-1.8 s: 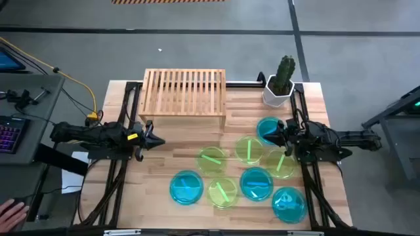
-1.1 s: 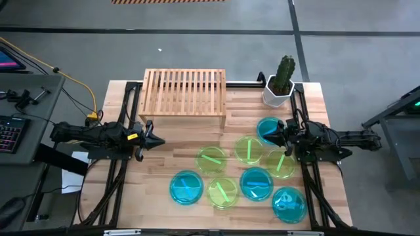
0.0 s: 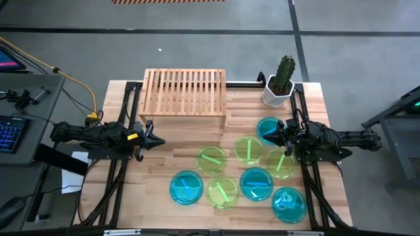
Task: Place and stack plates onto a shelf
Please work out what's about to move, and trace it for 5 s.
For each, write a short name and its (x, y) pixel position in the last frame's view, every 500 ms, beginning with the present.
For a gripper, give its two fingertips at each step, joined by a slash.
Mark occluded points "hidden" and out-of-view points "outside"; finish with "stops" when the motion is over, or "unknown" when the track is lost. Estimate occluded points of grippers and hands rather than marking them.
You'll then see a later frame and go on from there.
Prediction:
translucent green plate: (249, 149) (249, 149) (249, 149) (249, 149) (249, 149) (249, 149) (249, 149) (249, 149) (249, 149) (247, 151) (240, 150)
robot's right gripper: (263, 137)/(263, 137) (263, 137)/(263, 137) (263, 137)/(263, 137) (268, 117)/(268, 117) (261, 110)/(261, 109) (262, 148)/(266, 147) (264, 146)/(269, 145) (260, 147)/(265, 147) (263, 147)/(263, 147) (261, 144)/(261, 144) (255, 147)/(255, 147)

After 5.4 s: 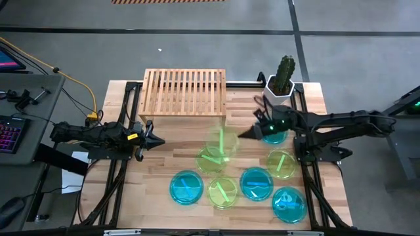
translucent green plate: (222, 142) (207, 91) stops
robot's left gripper: (165, 143)/(165, 143) (165, 143)/(165, 143) (165, 143)/(165, 143) (165, 143)/(165, 143) (165, 143)/(165, 143) (165, 143)/(165, 143) (164, 141)/(163, 141) (168, 140)/(168, 141) (176, 164)/(177, 169) (175, 170)/(180, 173) (176, 173)/(181, 176)
robot's right gripper: (237, 134)/(237, 134) (223, 86)/(223, 86) (222, 85)/(222, 85) (222, 83)/(224, 83) (223, 80)/(227, 78) (238, 109)/(241, 106) (245, 107)/(246, 103) (245, 107)/(246, 103) (245, 109)/(246, 106) (246, 117)/(248, 114) (246, 118)/(248, 114)

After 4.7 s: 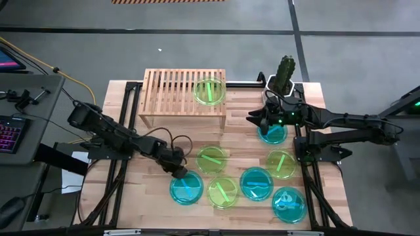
translucent blue plate: (186, 187) (186, 187) (186, 186) (178, 151) (171, 116) (165, 88) stops
robot's left gripper: (176, 173)/(181, 176) (177, 173)/(178, 174) (175, 172)/(175, 172) (165, 122)/(165, 122) (148, 89)/(148, 89) (148, 86)/(148, 86) (148, 86)/(148, 86) (147, 86)/(150, 86) (147, 69)/(150, 70) (135, 88)/(135, 90) (164, 81)/(164, 84)
robot's right gripper: (246, 118)/(248, 114) (246, 118)/(248, 114) (246, 118)/(248, 114) (246, 114)/(249, 111) (245, 114)/(248, 111) (245, 115)/(248, 112) (245, 115)/(248, 112) (245, 115)/(248, 112) (243, 106)/(245, 103) stops

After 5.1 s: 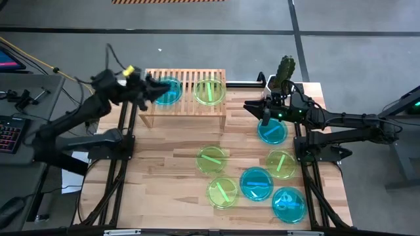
translucent green plate: (211, 160) (211, 160) (211, 160) (211, 160) (211, 160) (211, 160) (211, 162) (212, 105) (211, 89) stops
robot's left gripper: (171, 87)/(170, 90) (180, 113)/(178, 117) stops
robot's right gripper: (243, 106)/(245, 103) (243, 107)/(244, 104) (233, 135)/(234, 134) (227, 155)/(232, 155) (221, 157)/(225, 156) (224, 155)/(224, 155) (222, 151)/(222, 151) (223, 94)/(223, 94) (225, 82)/(225, 82) (225, 83)/(225, 83) (221, 83)/(226, 84)

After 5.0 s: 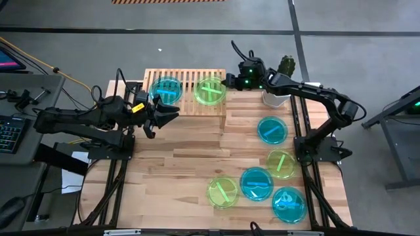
translucent blue plate: (272, 130) (272, 130) (272, 130) (272, 130) (272, 130) (272, 130) (272, 130) (273, 129) (274, 128) (262, 119) (209, 96)
robot's left gripper: (179, 110)/(178, 114) (179, 110)/(178, 114) (180, 110)/(179, 114) (180, 109)/(179, 113) (180, 109)/(179, 113) (180, 109)/(179, 113) (180, 109)/(179, 113) (180, 109)/(179, 113) (180, 109)/(179, 113) (180, 108)/(179, 112) (158, 86)/(155, 91)
robot's right gripper: (221, 83)/(226, 84) (221, 81)/(227, 82) (238, 100)/(242, 96) (248, 107)/(252, 102) (262, 135)/(269, 131) (259, 141)/(265, 135) (259, 137)/(265, 132) (262, 134)/(263, 134) (267, 134)/(267, 134) (262, 128)/(262, 128) (210, 108)/(210, 108)

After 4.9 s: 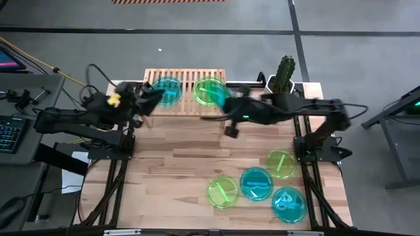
translucent blue plate: (219, 97) (171, 94) (167, 90) stops
robot's left gripper: (165, 91)/(163, 95) (135, 77)/(131, 82) (136, 78)/(131, 82) (136, 78)/(132, 83) (139, 80)/(136, 84) (142, 82)/(139, 86) (170, 99)/(169, 103) (196, 119)/(195, 124) (201, 161)/(202, 164) (208, 181)/(211, 182) (212, 182)/(215, 184)
robot's right gripper: (222, 109)/(222, 109) (181, 110)/(181, 110) (173, 104)/(173, 104) (170, 104)/(170, 104) (170, 107)/(169, 99) (195, 113)/(195, 102) (229, 124)/(232, 113) (241, 128)/(244, 120) (243, 126)/(246, 118) (245, 129)/(248, 121) (245, 130)/(248, 121)

